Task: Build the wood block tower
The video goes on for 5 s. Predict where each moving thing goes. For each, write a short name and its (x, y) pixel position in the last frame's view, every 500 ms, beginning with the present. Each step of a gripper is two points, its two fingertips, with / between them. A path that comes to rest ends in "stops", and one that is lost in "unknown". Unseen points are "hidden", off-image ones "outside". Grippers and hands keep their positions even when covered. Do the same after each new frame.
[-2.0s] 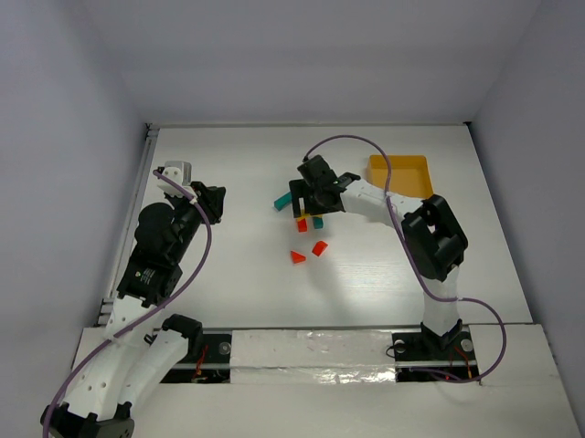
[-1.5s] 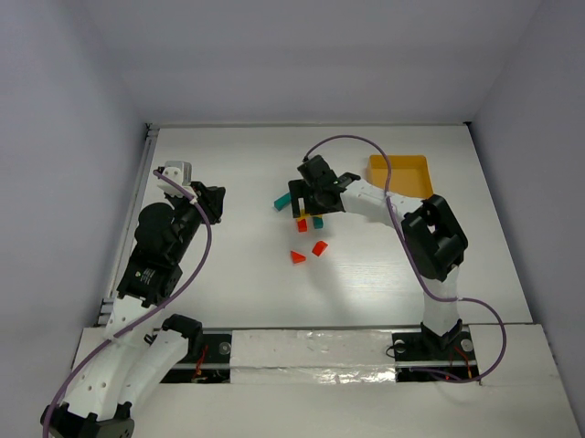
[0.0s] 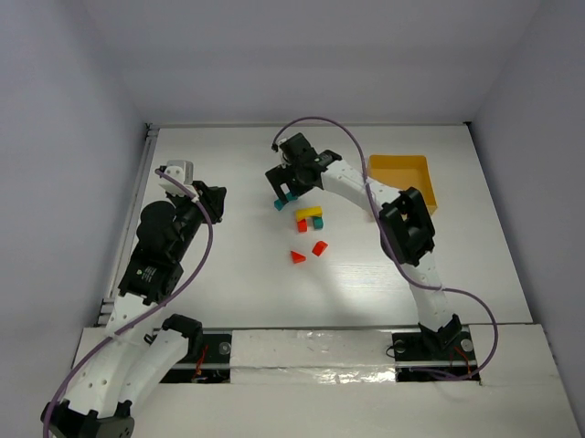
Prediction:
robot's right gripper: (282, 199)/(306, 185) (279, 204)/(300, 189) (274, 203)/(296, 188) (275, 207)/(299, 196) (277, 205)/(300, 195) (278, 204)/(301, 194) (276, 179)/(300, 171) (275, 189)/(301, 180) (276, 198)/(302, 189) stops

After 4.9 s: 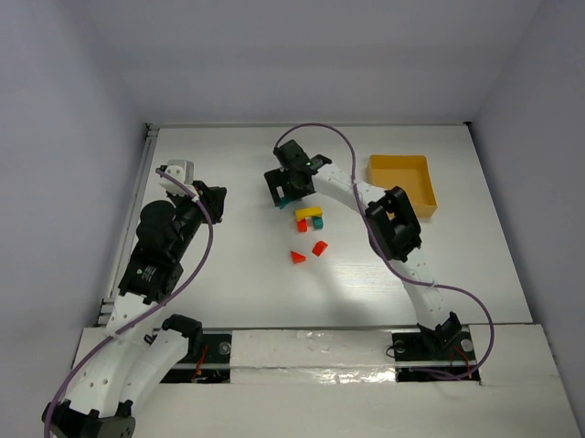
teal arch block: (289, 200) (290, 200) (295, 184) (311, 197) (314, 217) (312, 220) stops
robot's right gripper: (278, 203)/(302, 194) (279, 201)/(301, 193) (280, 195)/(302, 188) (297, 188)/(322, 182) (306, 220)/(331, 216) (302, 219)/(327, 215) stops

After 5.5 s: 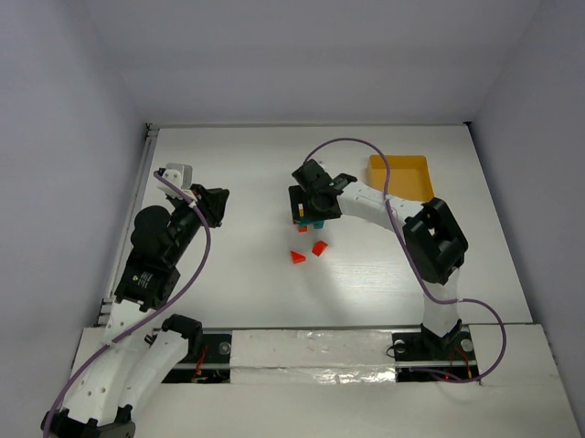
red oblong block: (320, 248) (320, 248) (320, 248) (320, 248) (319, 248) (321, 248) (324, 249) (327, 249) (326, 228) (320, 217) (320, 215)
robot's right gripper: (298, 220)/(324, 216) (298, 219)/(324, 216) (317, 203)/(321, 203) (321, 250)/(341, 250) (309, 245)/(328, 246) (310, 238)/(322, 240) (317, 241)/(329, 242) (323, 242)/(332, 242) (323, 226)/(332, 225) (314, 208)/(322, 207) (315, 208)/(324, 207)

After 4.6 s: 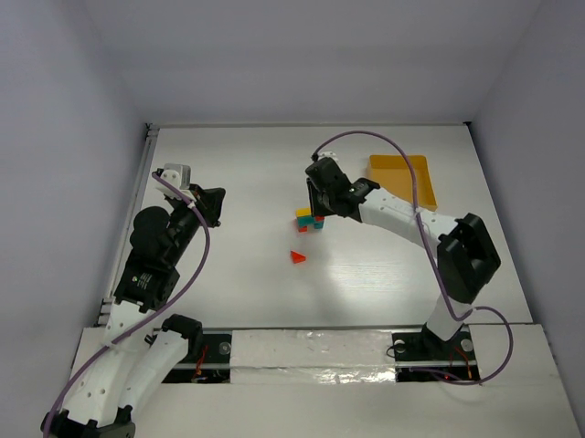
robot's right gripper: (314, 208)/(323, 206) (315, 208)/(324, 207) (314, 208)/(322, 206) (314, 208)/(322, 207) (314, 209)/(322, 208) (315, 208)/(324, 207) (314, 208)/(323, 207) (313, 208)/(323, 207) (313, 203)/(325, 202) (299, 248)/(302, 246) (299, 260)/(314, 252)

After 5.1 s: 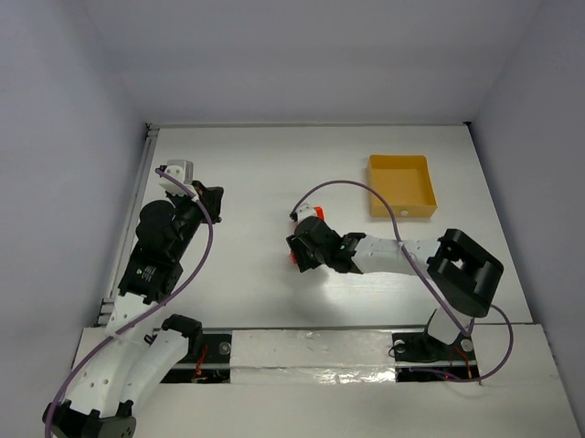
red triangular block: (297, 257) hidden hidden hidden hidden (297, 270) (297, 278) (292, 280) stops
robot's left gripper: (221, 188)/(221, 188) (221, 188)/(221, 188) (222, 188)/(222, 188) (243, 213)/(249, 213) (245, 238)/(251, 238) (247, 237)/(253, 237) (248, 235)/(254, 235) (248, 235)/(255, 234) (249, 234)/(253, 234) stops
robot's right gripper: (297, 259)/(312, 251) (291, 259)/(306, 250) (290, 256)/(298, 252) (283, 253)/(289, 250) (285, 257)/(288, 258) (291, 266)/(294, 270) (291, 273)/(295, 277) (290, 273)/(297, 278) (286, 266)/(296, 267) (287, 278)/(298, 276) (286, 277)/(299, 274)

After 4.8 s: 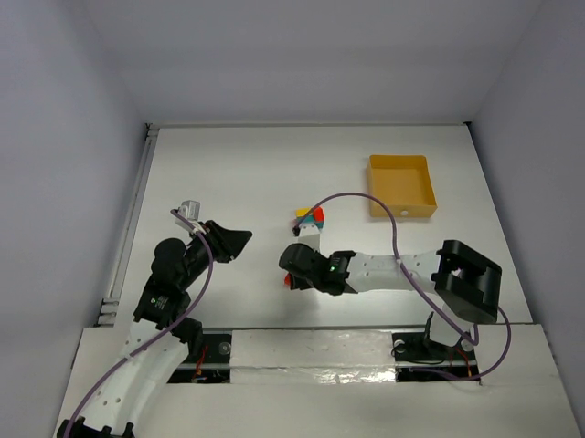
robot's right gripper: (291, 277)/(303, 274) (284, 279)/(297, 276) (285, 278)/(296, 275) (287, 276)/(292, 274) (282, 275)/(290, 274) (274, 275)/(286, 272) (277, 279)/(286, 276) (279, 276)/(282, 276) (287, 275)/(288, 274) stops

